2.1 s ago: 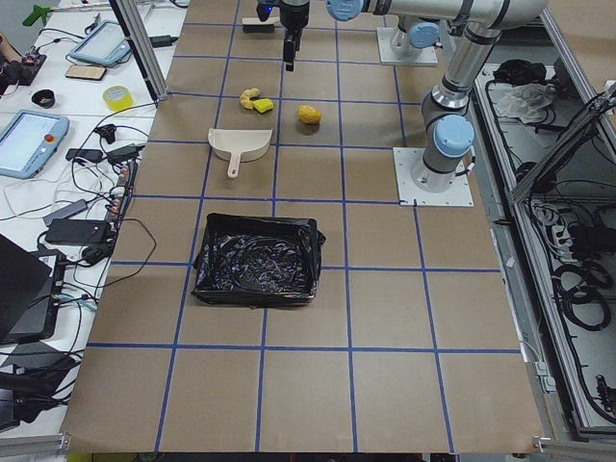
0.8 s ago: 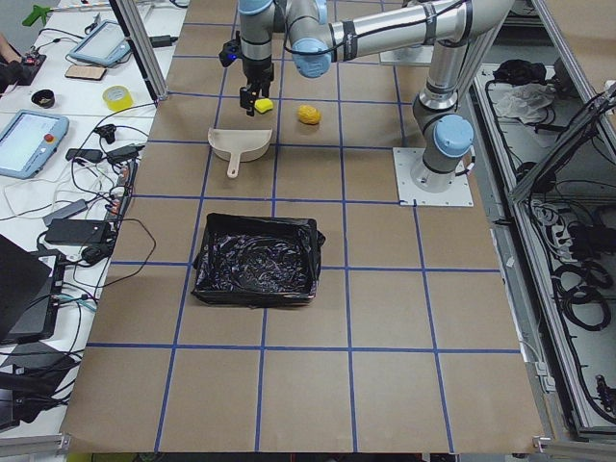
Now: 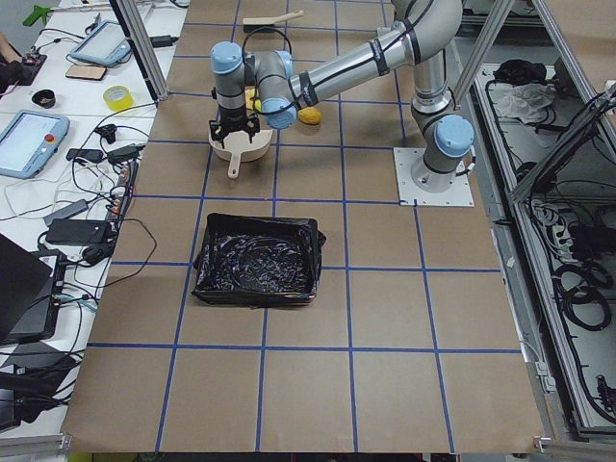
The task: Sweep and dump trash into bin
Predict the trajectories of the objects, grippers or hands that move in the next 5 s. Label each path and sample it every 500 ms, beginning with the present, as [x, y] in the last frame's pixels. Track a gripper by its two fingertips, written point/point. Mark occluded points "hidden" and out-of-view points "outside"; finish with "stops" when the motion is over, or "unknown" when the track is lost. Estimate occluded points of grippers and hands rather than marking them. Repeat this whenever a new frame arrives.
hand brush with black bristles: [267, 22] [267, 22] [267, 22] [267, 22] [267, 22] [266, 33] [265, 46] [265, 59] [267, 73] [269, 83] hidden
robot's left gripper: [224, 148]/[249, 143] [218, 156]/[242, 156] [219, 161]/[243, 161] [226, 163]/[250, 163] [229, 165]/[252, 164] [232, 163]/[255, 162] [237, 162]/[252, 161] [243, 162]/[246, 162] stops
robot's right gripper: outside [289, 16]/[287, 4] [290, 24]/[288, 14] [290, 26]/[289, 19] [290, 24]/[289, 21] [286, 23]/[286, 20] [285, 45]/[285, 41] [289, 66]/[290, 63] [291, 81]/[291, 77] [292, 93]/[293, 89] [293, 111]/[294, 106]

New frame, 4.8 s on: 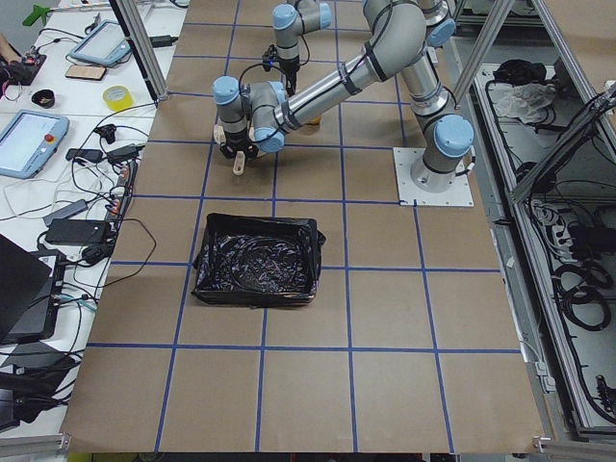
beige dustpan: [244, 143] [244, 143] [244, 143] [244, 143] [250, 143] [269, 145] [286, 147] stops
curved croissant: hidden hidden [226, 129] [227, 132] [234, 135] [253, 137] [270, 139] stops
orange-yellow bread roll: [309, 115] [309, 115] [309, 115] [309, 115] [309, 115] [309, 115] [309, 115] [307, 119] [305, 125] [303, 133] [301, 140]
robot's left gripper: [243, 163]/[245, 163] [243, 163]/[245, 163] [243, 163]/[245, 163] [243, 163]/[246, 163] [247, 164]/[250, 164] [268, 168]/[271, 168] [284, 167]/[287, 167] stops
robot's right gripper: [294, 103]/[295, 98] [291, 119]/[293, 115] [287, 131]/[290, 128] [288, 125]/[291, 121] [293, 102]/[295, 98] [314, 86]/[316, 82] [334, 98]/[335, 94] [340, 109]/[341, 105] [331, 122]/[333, 118] [319, 136]/[322, 132] [319, 131]/[322, 127]

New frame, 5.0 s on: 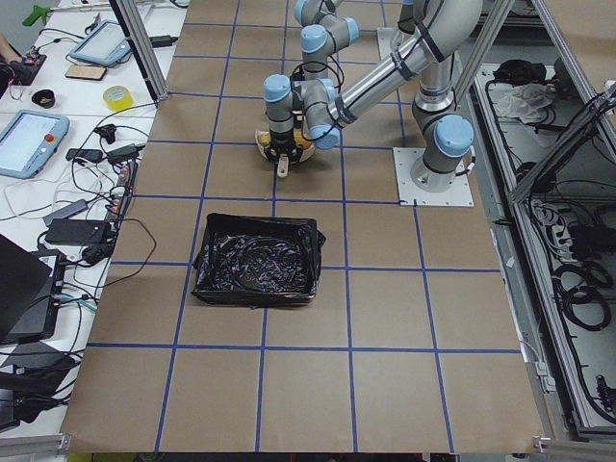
beige dustpan: [284, 147] [271, 150] [258, 152] [257, 171] [271, 208] [284, 245] [282, 251] [273, 243] [265, 235] [250, 193] [235, 147]
hand brush with black bristles: hidden hidden hidden [273, 33] [269, 25] [264, 17] [263, 16] [263, 18] stops
curved croissant: [268, 140] [252, 142] [236, 145] [234, 165] [245, 205] [256, 245] [253, 263] [242, 271] [231, 278] stops
yellow sponge: hidden hidden hidden [248, 175] [260, 211] [273, 248] [270, 259] [260, 258] [250, 256] stops
orange-yellow bread roll: [301, 140] [291, 141] [281, 142] [281, 159] [293, 194] [304, 229] [304, 245] [299, 252] [293, 258] stops
robot's left gripper: [284, 168]/[287, 168] [281, 169]/[284, 169] [270, 176]/[272, 175] [268, 203]/[271, 202] [300, 260]/[303, 257] [313, 280]/[316, 277] [291, 262]/[295, 260] [282, 251]/[286, 249] [273, 247]/[277, 246] [248, 215]/[252, 215] [229, 164]/[232, 164]
robot's right gripper: [319, 130]/[322, 125] [316, 97]/[318, 92] [306, 55]/[307, 50] [294, 32]/[295, 28] [291, 22]/[291, 19] [289, 19]/[289, 16] [287, 22]/[287, 19] [287, 25]/[287, 21] [287, 26]/[288, 23] [288, 28]/[288, 22] [286, 26]/[287, 17]

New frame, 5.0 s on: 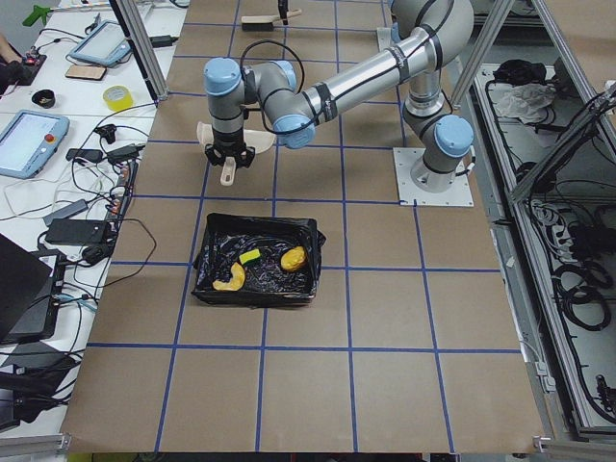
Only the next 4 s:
robot's left gripper: [228, 161]/[231, 161] [228, 152]/[230, 153] [230, 159]/[232, 159] [231, 159]/[234, 160] [230, 162]/[234, 163] [220, 155]/[239, 157] [226, 138]/[246, 138] [236, 107]/[256, 102] [258, 84]/[273, 70]
robot's right gripper: [286, 26]/[287, 16] [287, 23]/[289, 13] [288, 13]/[290, 3] outside outside outside stops

